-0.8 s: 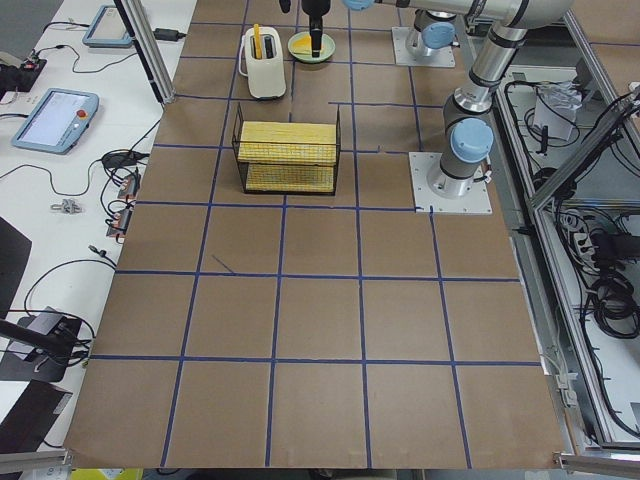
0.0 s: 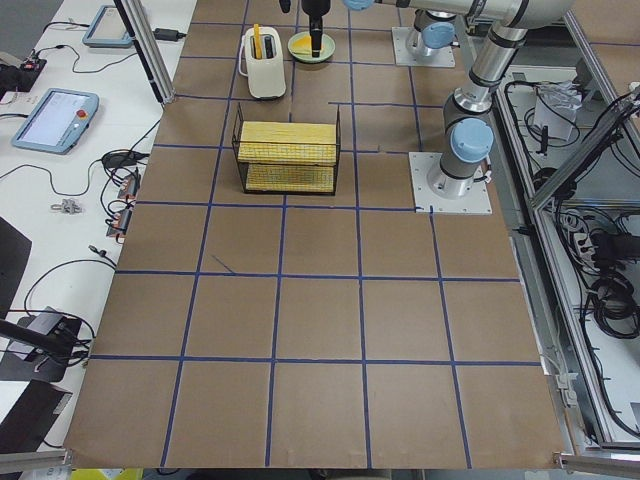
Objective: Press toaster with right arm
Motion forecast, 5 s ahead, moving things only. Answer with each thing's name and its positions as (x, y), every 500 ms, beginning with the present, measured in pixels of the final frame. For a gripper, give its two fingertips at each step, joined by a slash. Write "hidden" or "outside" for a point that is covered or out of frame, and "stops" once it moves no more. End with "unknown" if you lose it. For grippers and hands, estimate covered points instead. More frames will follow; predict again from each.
left gripper: outside outside outside outside outside outside (266, 23)/(269, 23) (260, 25)/(263, 25) (260, 32)/(263, 32) (260, 37)/(263, 37) (260, 41)/(263, 41)

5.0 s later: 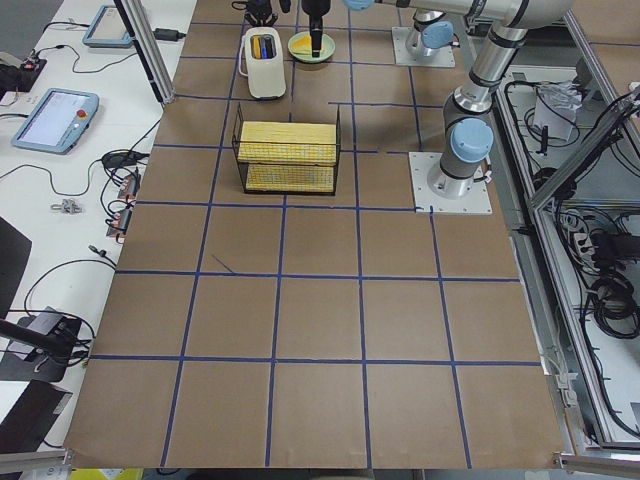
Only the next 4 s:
left gripper: (260, 41)/(263, 41) (260, 42)/(263, 42) (260, 43)/(263, 43) (260, 43)/(263, 43) (260, 44)/(263, 44) (255, 24)/(267, 25) (252, 11)/(269, 13) outside outside

